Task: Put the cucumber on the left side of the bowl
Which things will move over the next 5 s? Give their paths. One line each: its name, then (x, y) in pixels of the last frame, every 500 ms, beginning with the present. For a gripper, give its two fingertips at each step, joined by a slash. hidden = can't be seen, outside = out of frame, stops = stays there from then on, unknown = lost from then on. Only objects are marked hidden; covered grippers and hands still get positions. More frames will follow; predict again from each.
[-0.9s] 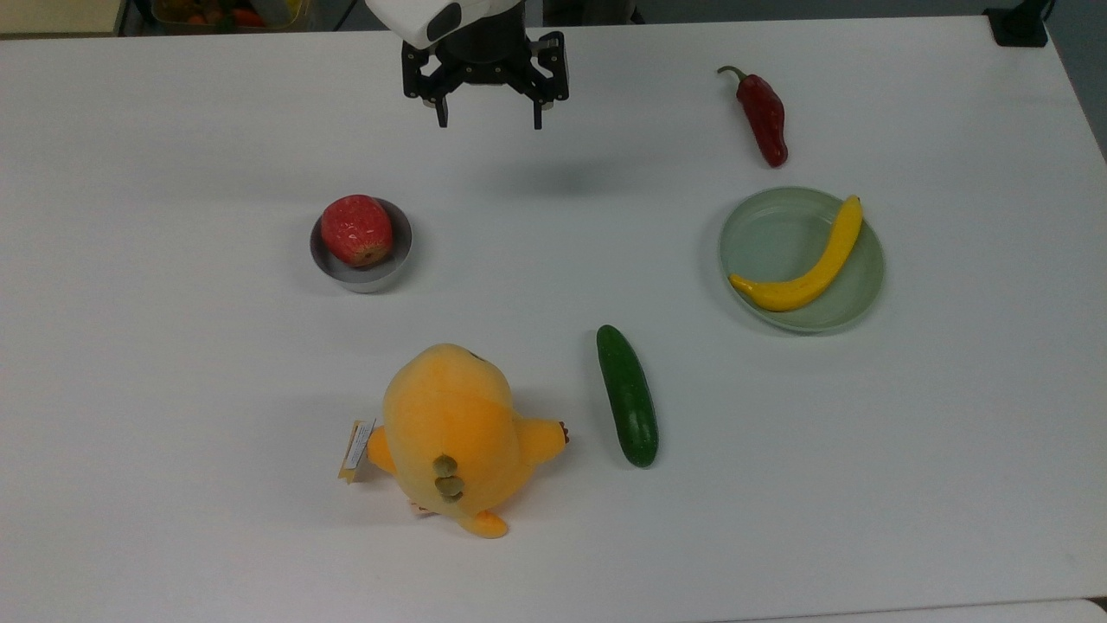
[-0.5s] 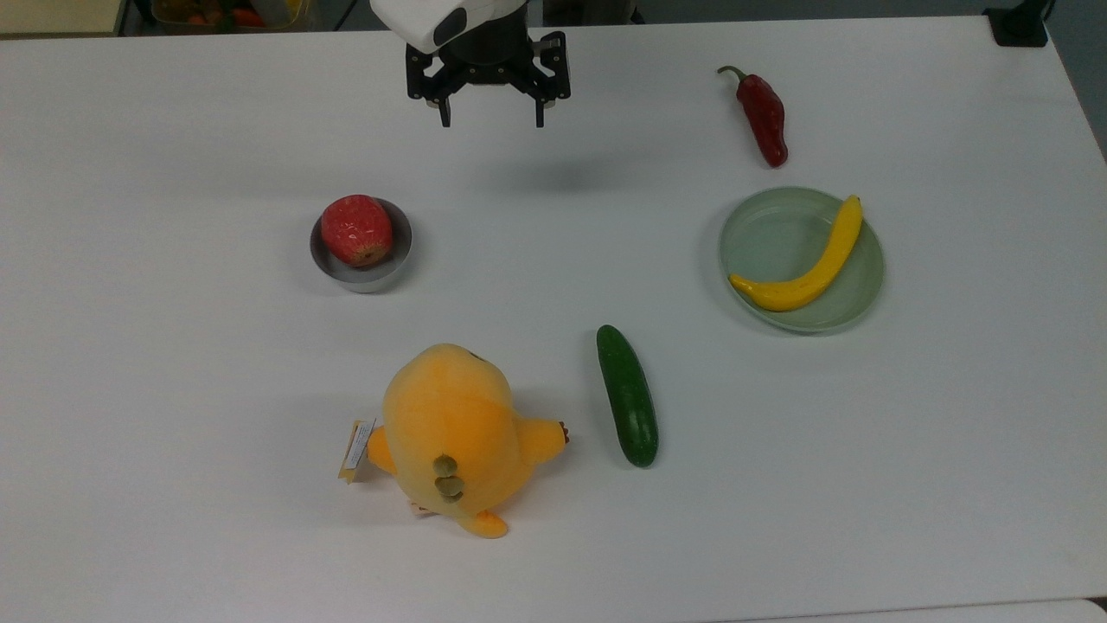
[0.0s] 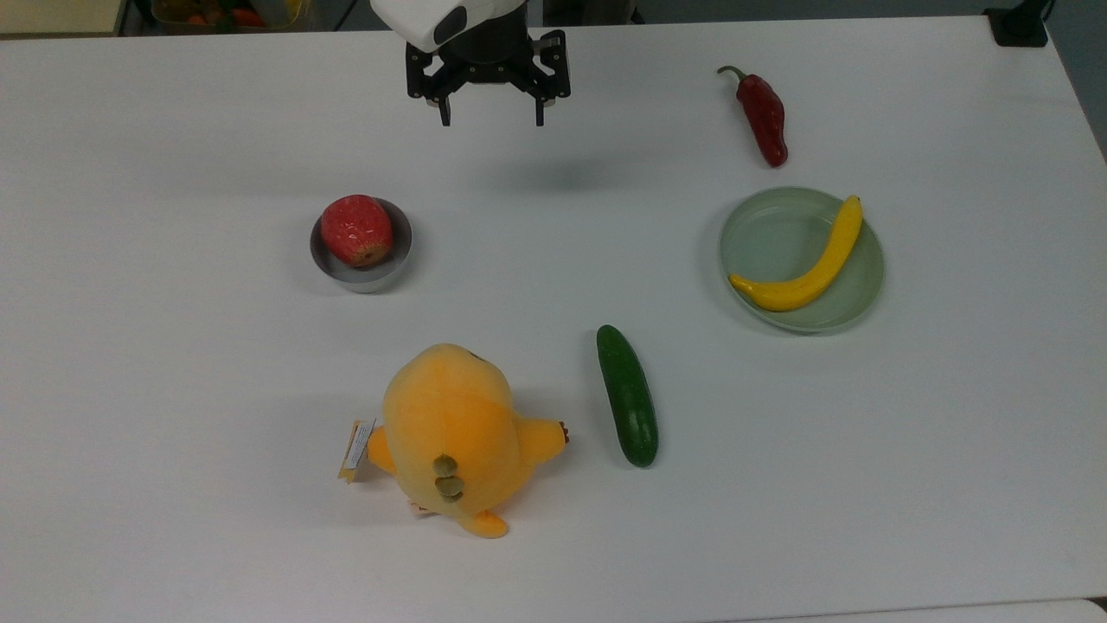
green cucumber: (628, 395) (628, 395) (628, 395) (628, 395) (628, 395) (628, 395) (626, 396) (618, 397) (600, 353) (547, 255) (486, 214)
gripper: (450, 118)/(536, 118) (454, 119)/(538, 118) (481, 158)/(567, 154) (542, 278)/(627, 268) (614, 330)/(694, 312) (596, 352)/(673, 336) (586, 386)/(656, 373) (597, 391)/(634, 385) (578, 349)/(617, 344) (518, 231)/(557, 228) (465, 197)/(503, 195)

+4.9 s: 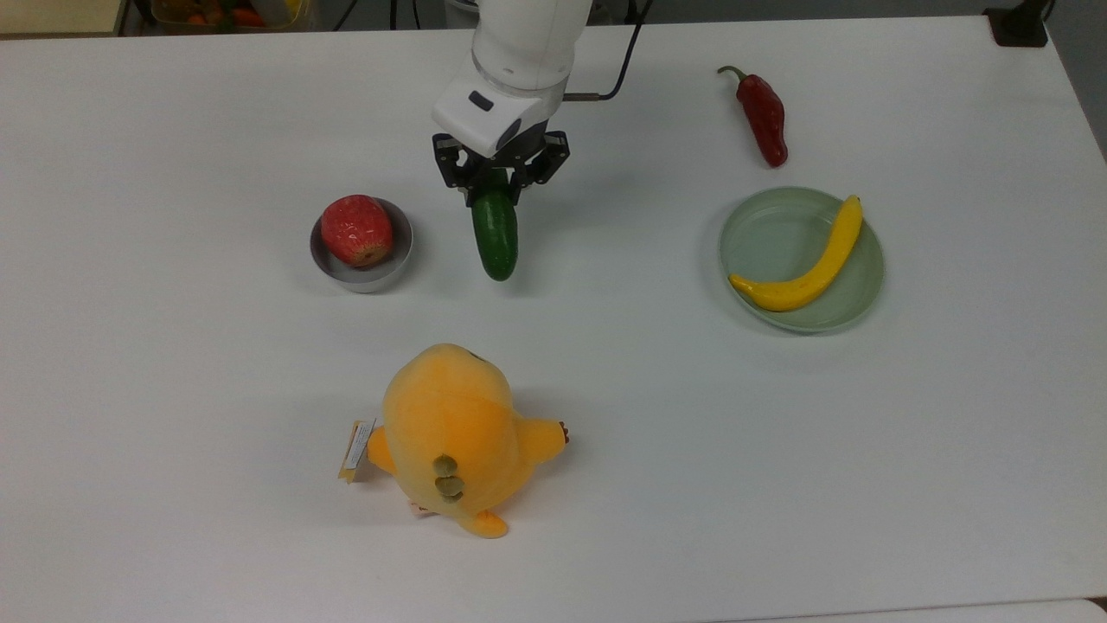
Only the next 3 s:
green cucumber: (493, 215) (464, 213) (457, 219) (463, 232) stops
gripper: (472, 198)/(511, 196) (444, 196)/(483, 196) (438, 201)/(477, 201) (428, 201)/(485, 201) (428, 183)/(508, 185) (440, 131)/(526, 135) (439, 114)/(524, 125)

